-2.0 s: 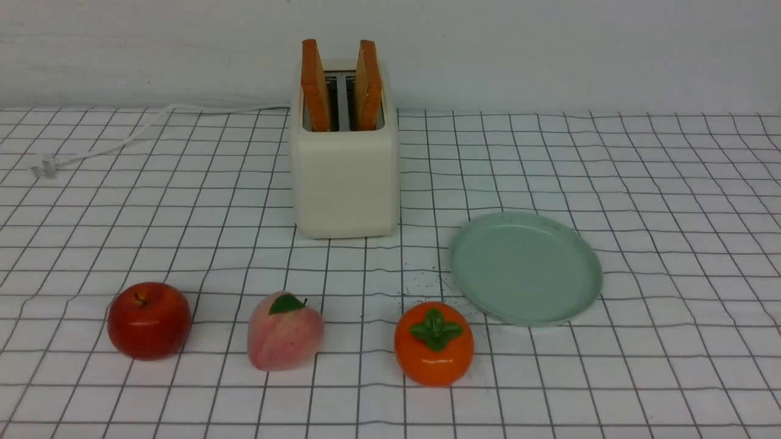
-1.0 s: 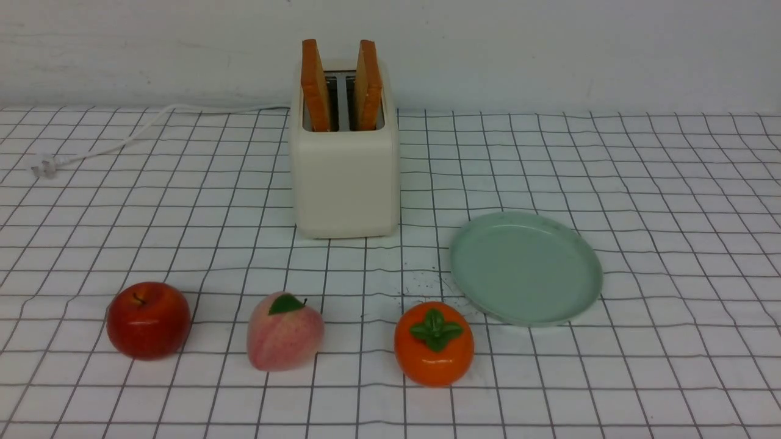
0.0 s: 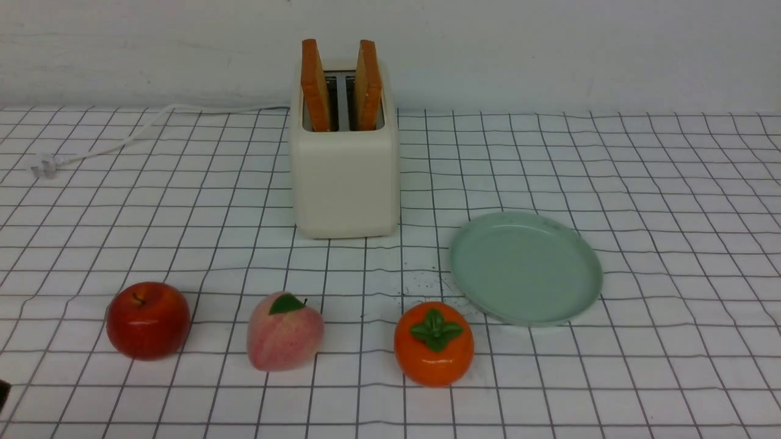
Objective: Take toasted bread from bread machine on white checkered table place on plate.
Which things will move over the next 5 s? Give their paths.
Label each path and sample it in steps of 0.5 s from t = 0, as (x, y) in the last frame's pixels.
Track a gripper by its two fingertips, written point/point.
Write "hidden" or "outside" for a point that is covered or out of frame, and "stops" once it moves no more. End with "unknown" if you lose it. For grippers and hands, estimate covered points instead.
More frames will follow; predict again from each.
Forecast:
slice of toast: (316, 91) (316, 91) (316, 91) (316, 91) (316, 91) (317, 91) (317, 85) (316, 52) (315, 20) (425, 98) (550, 212)
robot's left gripper: outside outside outside (176, 103)/(176, 103) (287, 89)/(306, 89) (306, 87)/(342, 87) (306, 78)/(338, 75) (320, 76)/(328, 75) outside (446, 56)/(459, 57) (552, 173)/(563, 173)

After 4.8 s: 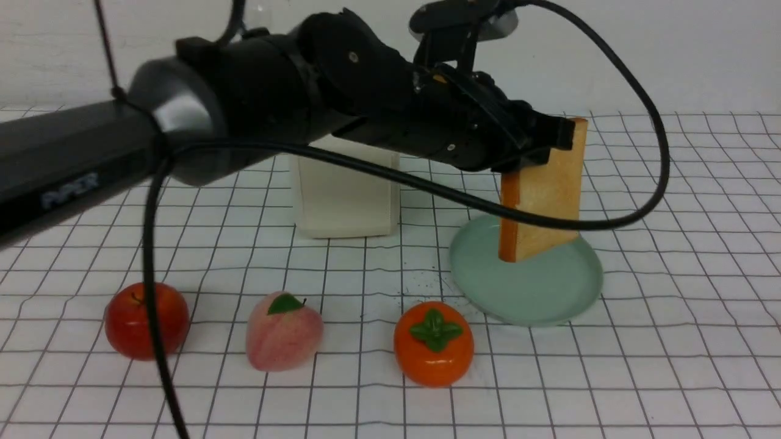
slice of toast: (543, 189) (560, 248) (545, 266) (518, 272) (506, 274) stops
robot's left gripper: (533, 147)/(545, 147) (553, 209)/(563, 209) (536, 223)/(566, 222) (514, 165)/(568, 175) (535, 22)/(535, 22) (247, 65)/(247, 65) (127, 155)/(127, 155) (98, 168)/(98, 168) (102, 182)/(102, 182) stops
robot's right gripper: outside outside outside outside outside (760, 271)/(764, 271) (456, 162)/(461, 159) (351, 74)/(405, 68) (363, 79)/(407, 78) (360, 87)/(400, 86) (371, 79)/(383, 78)

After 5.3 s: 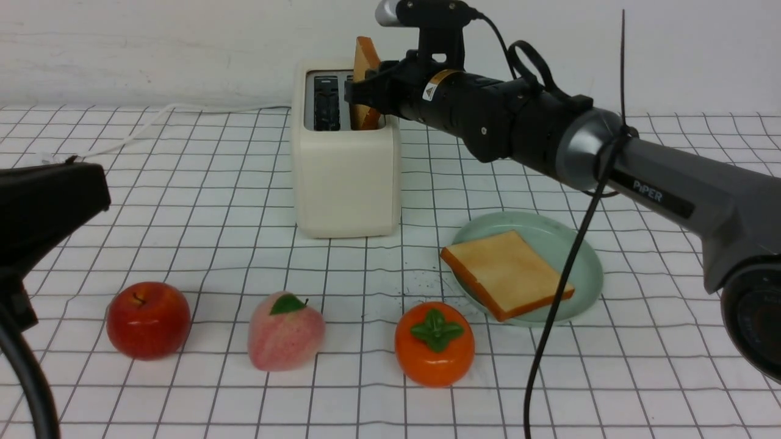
slice of toast: (367, 89) (370, 87) (374, 52) (471, 86) (622, 198) (517, 221) (511, 235) (510, 254) stops
robot's left gripper: (103, 184)/(103, 184) (103, 183)/(103, 183) (110, 192)/(110, 192) (114, 209)/(114, 209) (159, 252)/(159, 252) (220, 264)/(220, 264) (220, 264)/(220, 264) (205, 214)/(205, 214) (114, 101)/(114, 101) (51, 264)/(51, 264) (88, 309)/(88, 309)
robot's right gripper: (371, 79)/(383, 78) (375, 77)/(386, 77) (378, 39)/(389, 39) outside (640, 143)/(651, 144) (527, 193)/(532, 198) (545, 212)/(563, 224) (665, 155)/(687, 174) outside outside outside

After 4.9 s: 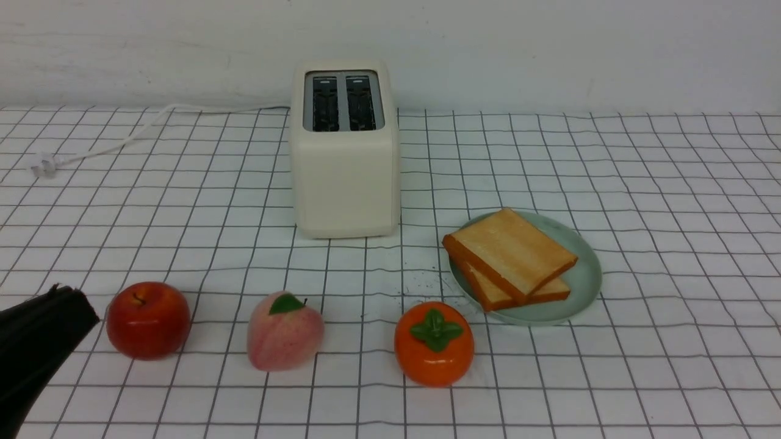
robot's left gripper: (85, 304)/(85, 304) (92, 313)/(92, 313) (92, 315)/(95, 316) (92, 315)/(95, 317) (92, 315)/(96, 317) (91, 315)/(97, 317) (91, 314)/(97, 318) (90, 314)/(98, 318) (66, 340)/(66, 340) outside outside
robot's right gripper: outside (762, 327)/(765, 326) outside outside outside outside outside stops

